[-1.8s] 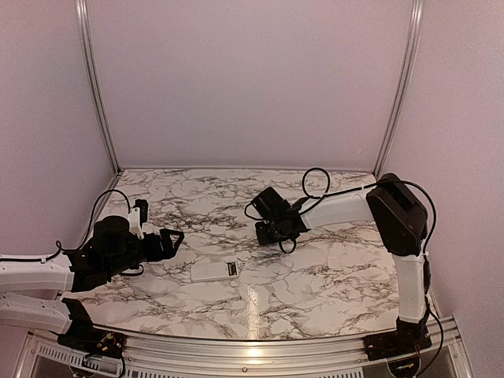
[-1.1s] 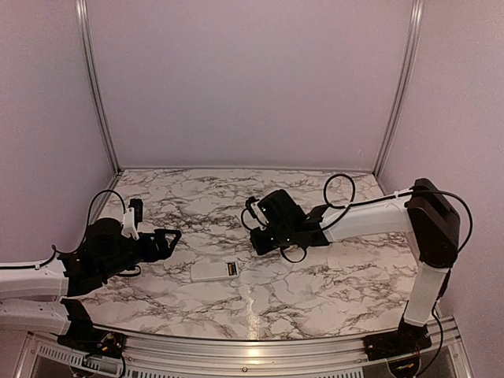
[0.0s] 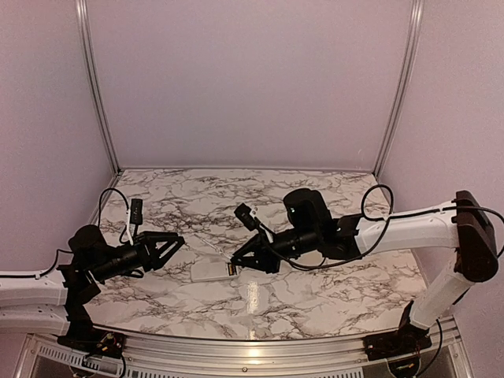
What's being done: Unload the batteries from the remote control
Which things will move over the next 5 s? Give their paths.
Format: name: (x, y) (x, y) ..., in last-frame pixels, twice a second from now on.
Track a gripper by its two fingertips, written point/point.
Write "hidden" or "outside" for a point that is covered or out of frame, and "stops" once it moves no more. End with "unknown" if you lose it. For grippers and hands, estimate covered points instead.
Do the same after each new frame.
clear-handled screwdriver: (214, 249) (209, 257) (206, 263) (206, 262) (203, 249) stops
robot's left gripper: (177, 235)/(183, 240) (196, 252)/(199, 259) (203, 257)/(204, 261) (207, 259)/(208, 260) (189, 238)/(189, 239) (185, 240)/(185, 241) stops
robot's right gripper: (232, 262)/(233, 260) (228, 272)/(229, 269) (226, 277)/(227, 275) (226, 281)/(228, 270) (219, 263)/(227, 250) (214, 252)/(218, 239) (201, 253)/(207, 242) (193, 248)/(198, 240) (188, 248)/(191, 243) stops

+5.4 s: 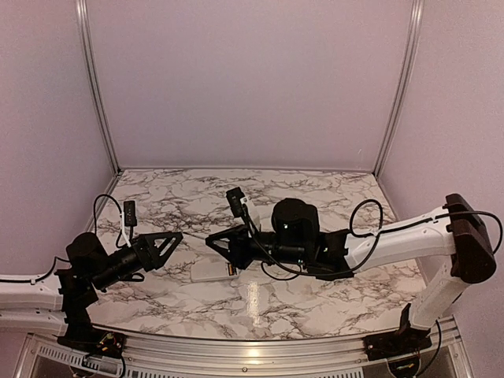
clear-handled screwdriver: (212, 241) (234, 232) (245, 236) (248, 250) (249, 258) (254, 259) (262, 260) (266, 261) (267, 261) (274, 256) (279, 259)
white remote control: (214, 271) (214, 271) (214, 271) (214, 271) (214, 271) (216, 271) (228, 271) (236, 272) (243, 271) (250, 271) (252, 271)
copper and black battery: (230, 269) (230, 269) (230, 269) (230, 269) (230, 269) (231, 268) (243, 268) (251, 267) (258, 268) (266, 271) (268, 272)
dark battery: (234, 269) (234, 269) (234, 269) (234, 269) (234, 269) (235, 268) (247, 268) (254, 267) (262, 268) (270, 271) (272, 272)
robot's left gripper: (172, 235)/(181, 235) (164, 235)/(184, 232) (171, 245)/(193, 243) (179, 254)/(200, 254) (183, 261)/(204, 262) (189, 267)/(209, 268) (204, 272)/(222, 273) (210, 272)/(226, 274) (217, 268)/(230, 269) (235, 249)/(249, 251) (214, 259)/(230, 262)
robot's right gripper: (207, 241)/(209, 240) (232, 232)/(234, 231) (245, 235)/(248, 233) (252, 247)/(255, 246) (248, 261)/(250, 260) (253, 261)/(256, 260) (260, 261)/(263, 260) (266, 262)/(269, 261) (266, 261)/(269, 259) (272, 254)/(275, 253) (278, 261)/(281, 260)

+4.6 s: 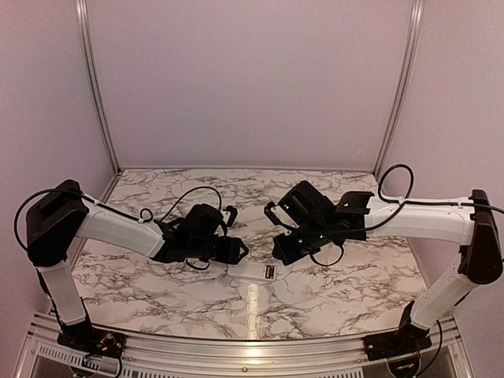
clear-handled screwdriver: (276, 254) (280, 261) (280, 267) (278, 268) (275, 267) (274, 265) (276, 266) (280, 269) stops
robot's left gripper: (232, 249)/(247, 252) (215, 259)/(230, 262) (221, 261)/(236, 265) (223, 268)/(238, 272) (226, 269)/(240, 273) stops
robot's right gripper: (274, 255)/(277, 253) (279, 262)/(282, 261) (279, 268)/(282, 267) (278, 270)/(281, 269) (277, 269)/(279, 268) (275, 270)/(277, 269) (275, 271)/(278, 269) stops

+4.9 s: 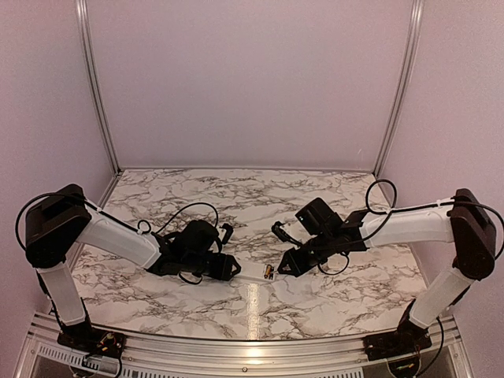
robot's right gripper: (278, 272)/(280, 271) (278, 272)/(280, 271) (279, 272)/(281, 271) (280, 273)/(282, 271) (280, 270)/(282, 268) (279, 263)/(281, 262) (279, 262)/(282, 261) (283, 261)/(285, 260) (285, 263)/(287, 262) stops

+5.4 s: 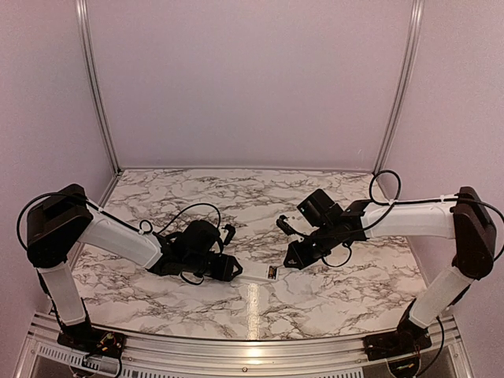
clear-handled screwdriver: (287, 264) (277, 273) (278, 266) (285, 267) (283, 269) (282, 271) (284, 269) (287, 266) stops
copper and black battery: (271, 272) (271, 273) (271, 274) (271, 275) (271, 276) (279, 278) (288, 281) stops
robot's right gripper: (284, 265)/(286, 264) (275, 273)/(277, 272) (276, 267)/(278, 266) (284, 268)/(286, 267) (282, 270)/(284, 268) (280, 271)/(282, 270) (281, 270)/(284, 269) (285, 267)/(288, 265) stops

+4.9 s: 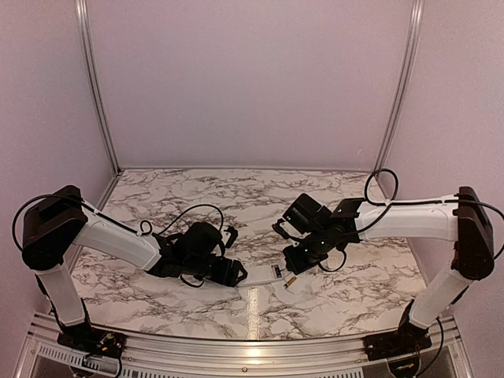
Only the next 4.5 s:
robot's left gripper: (227, 270)/(246, 276) (231, 274)/(249, 280) (237, 279)/(252, 283) (246, 284)/(258, 287) (246, 282)/(256, 284) (243, 275)/(258, 281) (241, 279)/(260, 296) (243, 280)/(261, 299) stops

